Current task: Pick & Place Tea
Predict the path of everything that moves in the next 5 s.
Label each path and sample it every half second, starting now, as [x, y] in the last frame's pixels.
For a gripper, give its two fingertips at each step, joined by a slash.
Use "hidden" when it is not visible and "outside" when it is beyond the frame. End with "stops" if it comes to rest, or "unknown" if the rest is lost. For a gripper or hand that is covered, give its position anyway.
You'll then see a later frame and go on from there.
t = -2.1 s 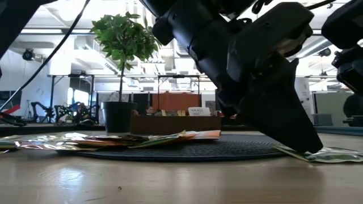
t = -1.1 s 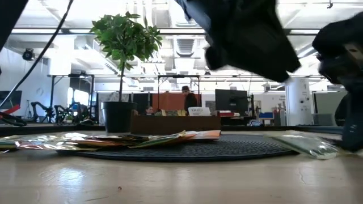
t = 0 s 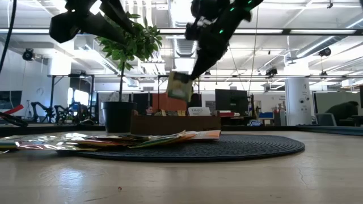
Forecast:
green tea packet: [180, 87] [177, 98] [175, 109] [175, 113] [175, 118] [175, 121] hidden hidden hidden hidden hidden
red-orange tea packet: [126, 138] [126, 138] [126, 138] [126, 138] [126, 138] [127, 138] [128, 137] [130, 136] [131, 137] stops
robot's left gripper: [128, 40]/[135, 33] [122, 35]/[129, 29] [122, 41]/[129, 35] [119, 52]/[125, 46] [43, 82]/[48, 76] [80, 115]/[86, 107] [93, 128]/[97, 121] [96, 143]/[100, 137] [104, 139]/[108, 133] [105, 138]/[109, 132] [110, 136]/[114, 130]
robot's right gripper: [191, 81]/[191, 81] [187, 103]/[187, 103] [185, 103]/[185, 103] [188, 88]/[187, 89] [208, 77]/[207, 82] [180, 74]/[184, 86] [158, 102]/[170, 117] [138, 119]/[152, 132] [136, 118]/[143, 125] [146, 129]/[146, 129] [156, 129]/[160, 132]

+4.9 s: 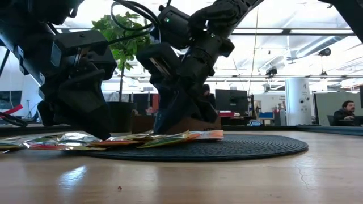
red-orange tea packet: [133, 137] [135, 136] [131, 135] [138, 136] [146, 137] [149, 136] [161, 133] [161, 134] [161, 128] [157, 117] [151, 105]
round black placemat: [185, 147] [185, 147] [185, 147] [185, 147] [185, 147] [187, 147] [196, 147] [198, 146] [193, 146] stops
robot's left gripper: [108, 137]/[113, 131] [112, 135]/[117, 129] [116, 133]/[121, 128] [120, 124]/[126, 118] [128, 107]/[134, 101] [145, 120]/[151, 116] [146, 144]/[153, 141] [149, 143]/[155, 140] [150, 134]/[156, 131] [140, 67]/[145, 62] [133, 44]/[138, 37]
robot's right gripper: [158, 131]/[160, 132] [147, 125]/[158, 135] [148, 130]/[150, 132] [154, 105]/[154, 105] [171, 112]/[171, 112] [176, 121]/[181, 124] [176, 127]/[182, 131] [169, 125]/[175, 130] [172, 129]/[172, 129] [162, 82]/[162, 82] [153, 92]/[153, 92]

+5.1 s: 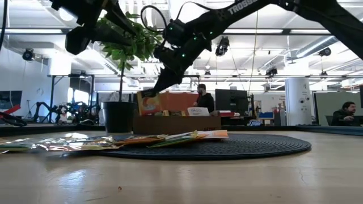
red-orange tea packet: [150, 103] [149, 118] stops
green lemon-lime tea packet: [26, 142] [26, 142] [26, 142] [26, 142] [26, 142] [26, 142] [28, 142] [52, 140] [65, 138] [69, 137] [73, 133]
robot's left gripper: [133, 43]/[138, 36] [132, 43]/[137, 36] [130, 45]/[135, 38] [118, 62]/[123, 56] [63, 98]/[67, 93] outside [1, 155]/[6, 151] [40, 148]/[45, 145] [46, 146]/[51, 144] [57, 142]/[62, 140] [61, 140]/[66, 137]
robot's right gripper: [153, 94]/[153, 94] [150, 110]/[150, 110] [151, 110]/[152, 110] [152, 106]/[155, 107] [166, 83]/[167, 87] [155, 74]/[158, 84] [103, 81]/[109, 97] [80, 108]/[89, 122] [92, 127]/[100, 137] [87, 123]/[92, 131] [87, 127]/[90, 130]

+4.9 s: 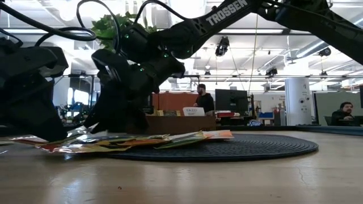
green lemon-lime tea packet: [71, 135] [80, 121] [89, 107] [98, 93] [100, 94] [102, 94] [103, 100] [102, 124] [101, 139] stops
robot's left gripper: [61, 140]/[65, 137] [75, 103]/[80, 97] [71, 58]/[74, 49] [79, 76]/[80, 69] [83, 79]/[82, 72] [88, 83]/[87, 81] [95, 86]/[95, 86] [103, 84]/[103, 84] [95, 112]/[96, 111] [88, 133]/[92, 129] [90, 140]/[94, 137]
robot's right gripper: [86, 125]/[90, 130] [98, 123]/[99, 123] [110, 94]/[110, 94] [107, 81]/[107, 81] [105, 78]/[105, 78] [105, 78]/[105, 78] [117, 75]/[117, 79] [167, 58]/[170, 65] [188, 54]/[193, 66] [126, 84]/[133, 97] [114, 126]/[121, 134]

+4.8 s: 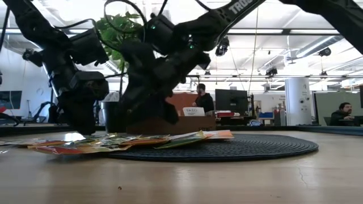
green lemon-lime tea packet: [101, 139] [100, 137] [96, 134] [98, 124] [123, 96] [138, 98] [134, 123] stops
round black placemat: [198, 147] [196, 147] [194, 147] [191, 147] stops
robot's left gripper: [87, 139]/[90, 136] [92, 139]/[96, 135] [93, 132]/[95, 128] [81, 128]/[81, 128] [124, 70]/[124, 70] [166, 83]/[166, 83] [140, 77]/[141, 77] [135, 96]/[133, 95] [137, 106]/[136, 106] [138, 109]/[138, 109] [137, 115]/[136, 116]
robot's right gripper: [116, 113]/[123, 122] [116, 139]/[124, 146] [118, 139]/[124, 144] [118, 139]/[124, 143] [135, 85]/[139, 89] [215, 66]/[218, 69] [215, 68]/[219, 72] [214, 75]/[220, 81] stops

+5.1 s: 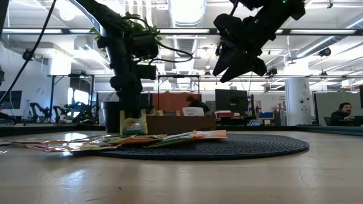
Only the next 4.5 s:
green tea packet: [170, 121] [175, 122] [179, 122] stops
red-orange tea packet: [147, 117] [151, 117] [154, 117] stops
green lemon-lime tea packet: [133, 123] [147, 109] [161, 94] [168, 97] [173, 103] [179, 107] [180, 113] [179, 120] stops
wooden tea box: [171, 125] [175, 124] [179, 124] stops
robot's left gripper: [136, 116]/[136, 116] [143, 106]/[143, 106] [159, 86]/[159, 86] [181, 98]/[181, 98] [175, 99]/[175, 99] [177, 107]/[177, 107] [182, 104]/[183, 105] [181, 98]/[181, 99] [164, 66]/[164, 65] [138, 71]/[139, 67]
robot's right gripper: [214, 76]/[220, 82] [215, 77]/[221, 83] [218, 79]/[224, 84] [231, 77]/[236, 81] [235, 76]/[239, 79] [235, 76]/[239, 80] [235, 76]/[239, 80] [235, 76]/[239, 80] [232, 73]/[236, 80] [229, 67]/[233, 77]

